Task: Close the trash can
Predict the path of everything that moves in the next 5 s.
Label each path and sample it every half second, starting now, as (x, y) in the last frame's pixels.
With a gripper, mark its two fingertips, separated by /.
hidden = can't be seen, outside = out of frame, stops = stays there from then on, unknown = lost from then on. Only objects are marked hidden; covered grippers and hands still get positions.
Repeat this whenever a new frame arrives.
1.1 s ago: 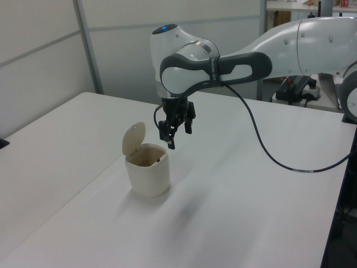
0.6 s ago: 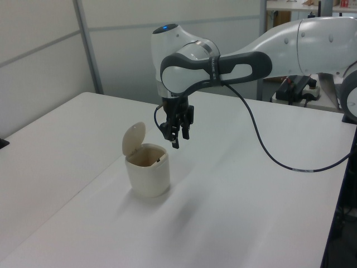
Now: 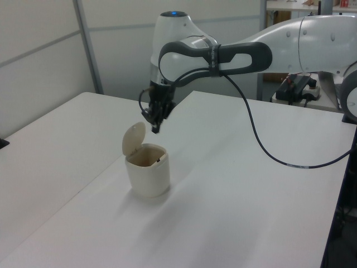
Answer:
cream trash can lid: (134, 139) (134, 139) (135, 140) (143, 151) (145, 154) (145, 155) (142, 157) (141, 154) (133, 139) stops
gripper: (156, 132)/(156, 132) (129, 114)/(129, 114) (132, 125)/(132, 125) (153, 144)/(153, 145) (164, 153)/(164, 153) (164, 153)/(164, 154) (158, 160)/(157, 160) (163, 147)/(155, 152) (176, 123)/(158, 133) (182, 119)/(164, 130) (187, 122)/(171, 135)

